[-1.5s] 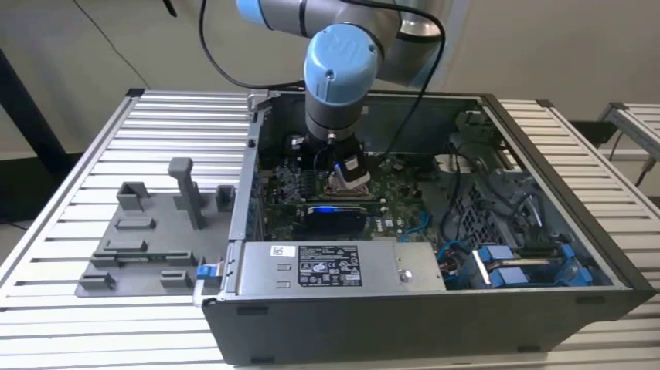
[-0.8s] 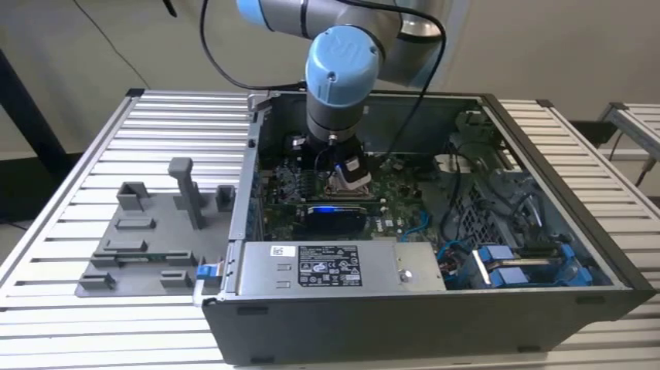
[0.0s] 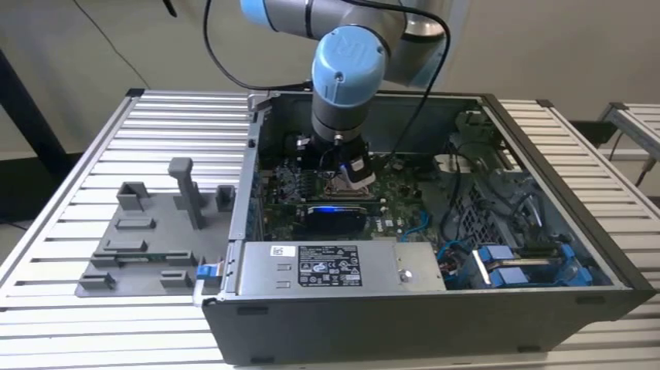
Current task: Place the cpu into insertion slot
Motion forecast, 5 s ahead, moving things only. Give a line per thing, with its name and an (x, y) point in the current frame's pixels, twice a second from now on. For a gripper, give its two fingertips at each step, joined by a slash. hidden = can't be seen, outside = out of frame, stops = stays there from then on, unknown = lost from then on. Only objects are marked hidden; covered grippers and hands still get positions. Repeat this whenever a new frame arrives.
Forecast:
gripper: (329, 168)/(328, 168) (331, 168)/(331, 168) (334, 168)/(334, 168) (338, 168)/(337, 168) (341, 169)/(340, 169) (344, 169)/(344, 169) (347, 170)/(347, 169) (350, 170)/(349, 170) (351, 169)/(351, 169) (351, 169)/(351, 169) (348, 165)/(348, 165)

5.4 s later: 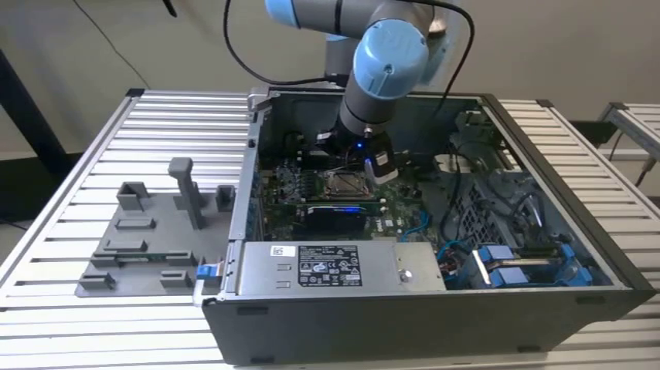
gripper: (343, 164)/(343, 164) (339, 162)/(339, 162) (337, 157)/(336, 157) (332, 154)/(332, 154) (325, 157)/(325, 157) (324, 164)/(324, 164) stops

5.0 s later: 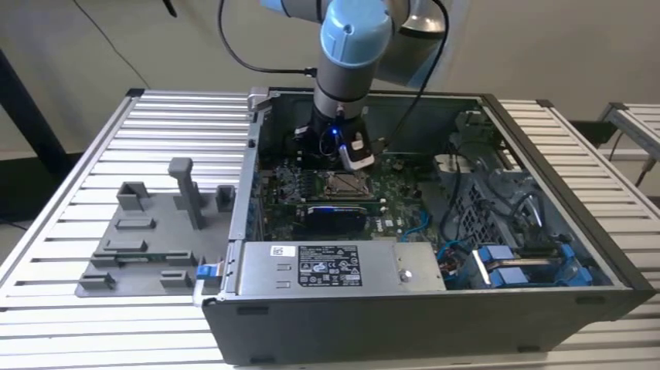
gripper: (324, 166)/(324, 166) (324, 168)/(324, 168) (325, 169)/(324, 169) (328, 169)/(328, 169) (330, 169)/(330, 169) (332, 170)/(332, 170) (334, 171)/(334, 170) (336, 171)/(336, 171) (340, 171)/(340, 171) (344, 171)/(344, 171) (346, 171)/(346, 171)

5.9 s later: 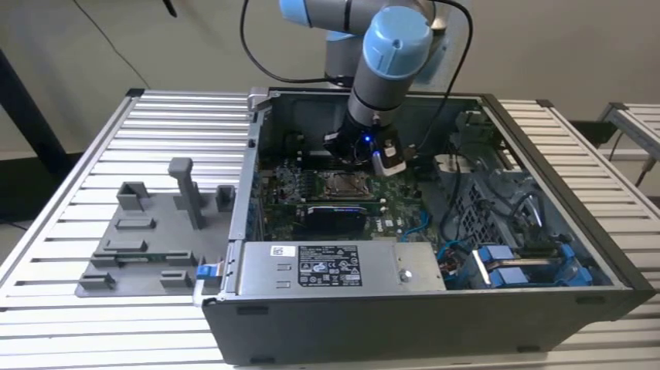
gripper: (350, 171)/(350, 171) (350, 170)/(350, 170) (350, 169)/(350, 169) (350, 167)/(350, 167) (350, 162)/(350, 162) (347, 159)/(347, 159) (342, 159)/(342, 159) (334, 159)/(333, 159) (330, 160)/(329, 160) stops

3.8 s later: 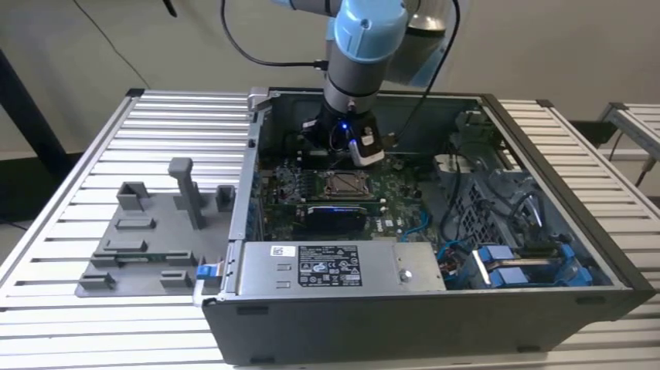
gripper: (331, 160)/(331, 160) (330, 161)/(329, 161) (330, 163)/(330, 163) (330, 166)/(330, 165) (332, 166)/(332, 166) (336, 166)/(335, 166) (339, 167)/(339, 167) (343, 167)/(343, 167) (347, 168)/(346, 168) stops

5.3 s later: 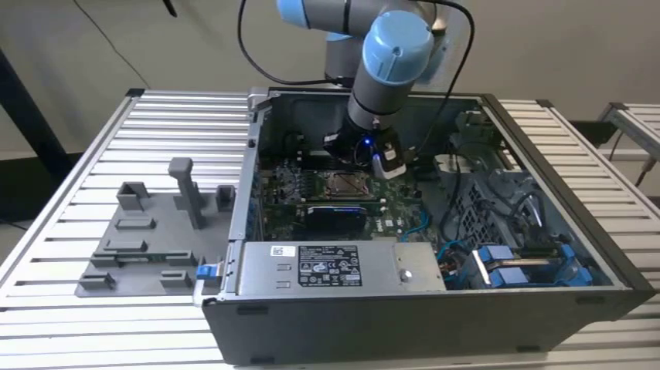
gripper: (350, 170)/(349, 170) (351, 171)/(350, 171) (351, 171)/(350, 171) (351, 166)/(351, 166) (351, 161)/(351, 161) (350, 157)/(350, 157) (348, 153)/(348, 153) (347, 148)/(347, 148) (341, 147)/(341, 147) (336, 149)/(336, 149) (332, 154)/(332, 154)

